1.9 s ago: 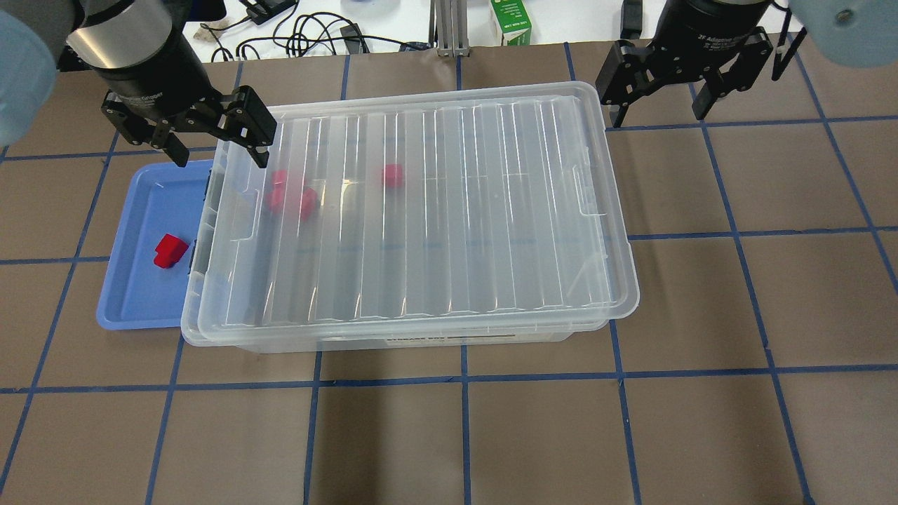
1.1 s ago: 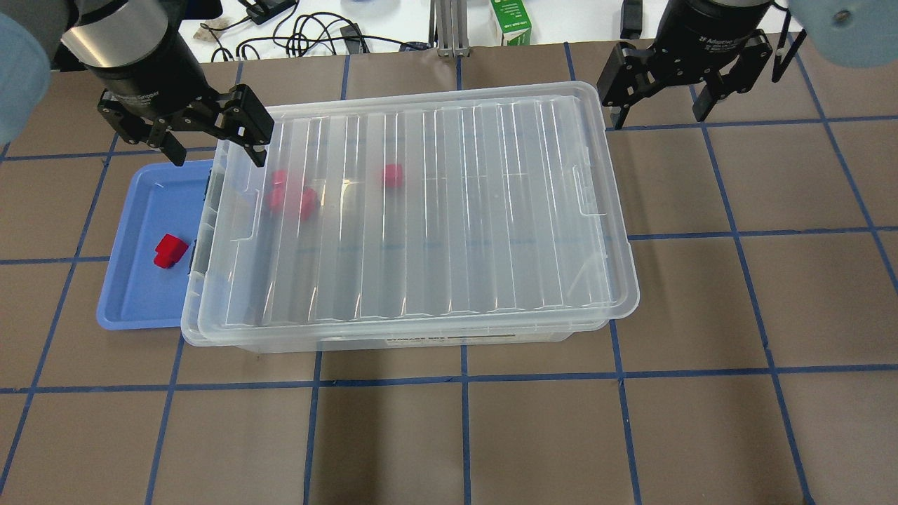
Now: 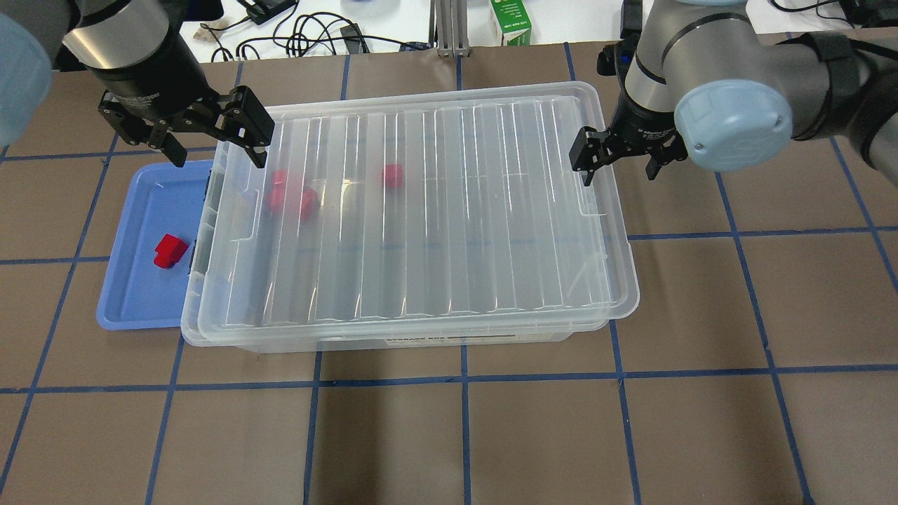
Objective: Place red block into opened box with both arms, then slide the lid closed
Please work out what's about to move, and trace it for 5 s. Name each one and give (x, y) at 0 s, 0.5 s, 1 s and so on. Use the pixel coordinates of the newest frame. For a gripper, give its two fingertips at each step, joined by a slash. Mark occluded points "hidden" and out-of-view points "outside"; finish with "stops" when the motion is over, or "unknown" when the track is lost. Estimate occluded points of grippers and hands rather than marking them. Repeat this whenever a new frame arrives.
clear plastic lid: (415, 206) (425, 206) (482, 202) (519, 200) (548, 199) stops
red block: (170, 251) (170, 251) (170, 251) (170, 251) (170, 251) (170, 251) (170, 251) (170, 251) (164, 246) (153, 235) (155, 219)
robot's left gripper: (187, 161)/(260, 162) (186, 161)/(259, 162) (185, 160)/(258, 161) (186, 160)/(259, 161) (144, 156)/(213, 158) (60, 185)/(113, 192) (100, 217)/(142, 231) (142, 231)/(179, 243) (146, 241)/(181, 252) (162, 251)/(180, 257) (130, 213)/(146, 217)
robot's right gripper: (589, 179)/(648, 174) (613, 180)/(671, 176) (666, 171)/(724, 166) (702, 170)/(762, 168) (733, 171)/(794, 171) (739, 159)/(802, 160) (703, 109)/(780, 110) (611, 145)/(686, 141) stops

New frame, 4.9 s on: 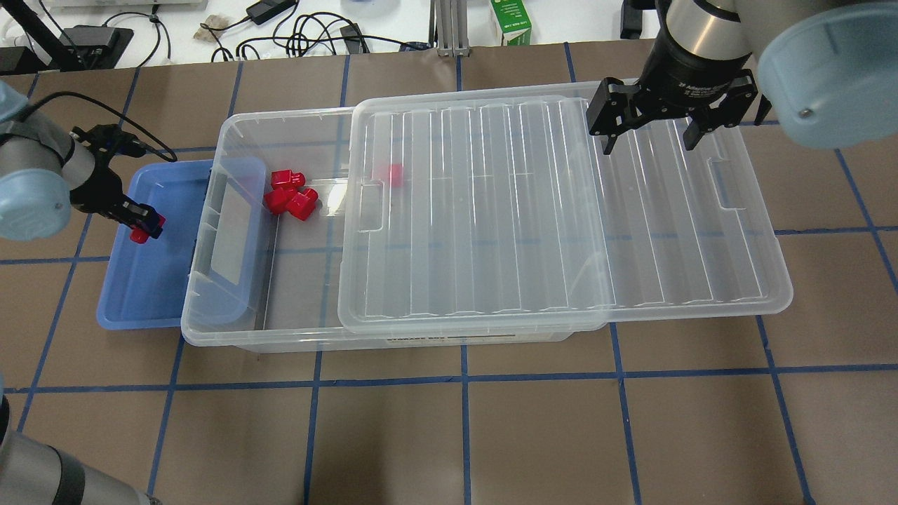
red block: (146, 227) (176, 199) (216, 189) (254, 214) (269, 236) (286, 259) (296, 269) (303, 274) stops
robot's left gripper: (144, 230)/(159, 234) (143, 178)/(162, 181) (219, 194)/(240, 195) (252, 215)/(272, 216) (265, 238)/(285, 238) (281, 264)/(300, 264) (289, 270)/(308, 271) (256, 229)/(308, 230) (226, 191)/(287, 192) (200, 179)/(267, 180) (195, 182)/(264, 182)
robot's right gripper: (609, 147)/(684, 143) (609, 146)/(685, 143) (609, 147)/(685, 143) (609, 146)/(684, 143) (609, 146)/(684, 143) (609, 146)/(684, 143) (613, 144)/(688, 141) (685, 124)/(762, 121) (793, 140)/(865, 128) (785, 189)/(846, 177) (771, 202)/(829, 191)

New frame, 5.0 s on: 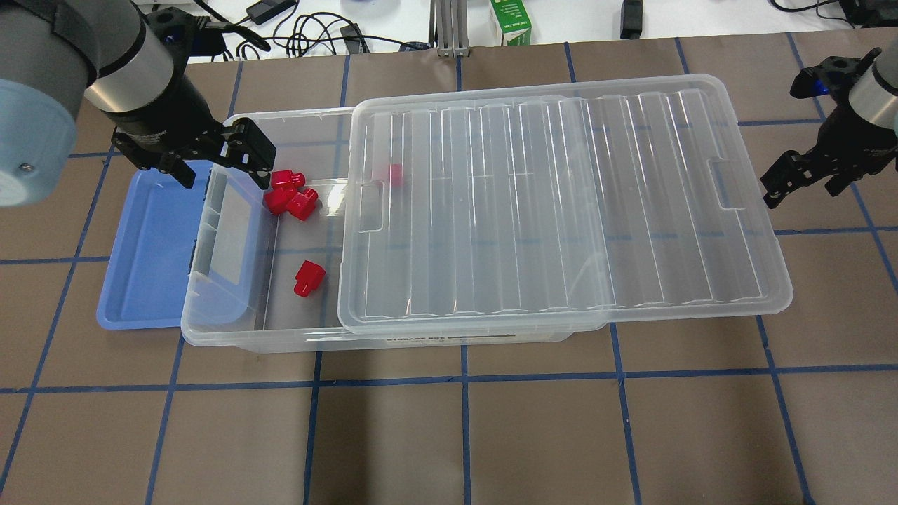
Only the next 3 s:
clear plastic lid: (550, 199) (521, 200) (475, 203) (428, 206) stops
robot's right gripper: (771, 202)/(829, 191) (736, 198)/(793, 191) (671, 195)/(729, 189) (631, 187)/(690, 183) (627, 178)/(686, 172) (621, 116)/(691, 109) (581, 121)/(657, 115)

